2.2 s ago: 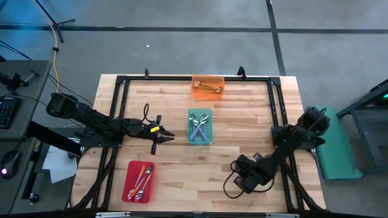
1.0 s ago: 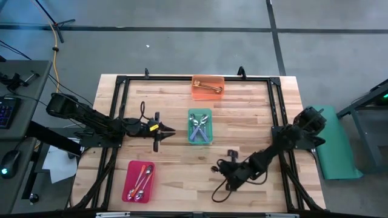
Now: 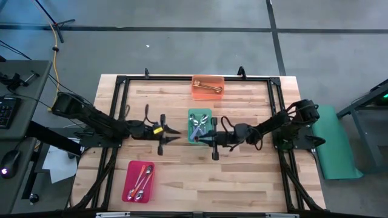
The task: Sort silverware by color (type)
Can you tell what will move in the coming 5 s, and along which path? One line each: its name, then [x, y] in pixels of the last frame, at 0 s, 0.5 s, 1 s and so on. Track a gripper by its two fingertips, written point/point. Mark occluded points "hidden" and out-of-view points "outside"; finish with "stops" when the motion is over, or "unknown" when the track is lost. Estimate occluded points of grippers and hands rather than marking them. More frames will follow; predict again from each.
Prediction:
orange-handled spoon: [196, 139] [197, 139] [198, 139] [197, 137] [194, 136] [169, 149] [150, 165] [141, 177] [139, 180] hidden hidden
robot's left gripper: [180, 134]/[180, 137] [195, 137]/[194, 145] [198, 137]/[197, 142] [199, 137]/[199, 138] [194, 137]/[194, 137] [174, 144]/[174, 145] [153, 164]/[153, 165] [139, 176]/[139, 176] [139, 178]/[139, 178] [140, 181]/[140, 182] [140, 179]/[141, 181]
robot's right gripper: [195, 140]/[195, 140] [196, 140]/[196, 140] [196, 139]/[196, 139] [196, 137]/[196, 137] [197, 131]/[197, 127] [204, 128]/[204, 128] [206, 129]/[206, 129] stops

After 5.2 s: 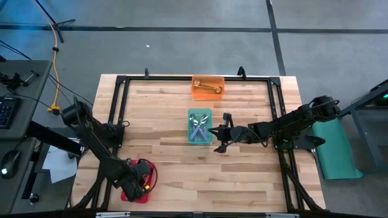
robot's left gripper: [139, 178]/[142, 182] [160, 165]/[160, 165] [183, 148]/[183, 148] [179, 131]/[179, 131] [168, 124]/[168, 124] [158, 119]/[158, 119] [147, 115]/[147, 115] [152, 113]/[152, 113] stops
robot's right gripper: [208, 130]/[208, 130] [209, 130]/[209, 130] [214, 124]/[214, 124] [232, 122]/[232, 122] [241, 118]/[241, 118] [245, 116]/[245, 116] [246, 110]/[246, 110] [246, 106]/[246, 106] stops

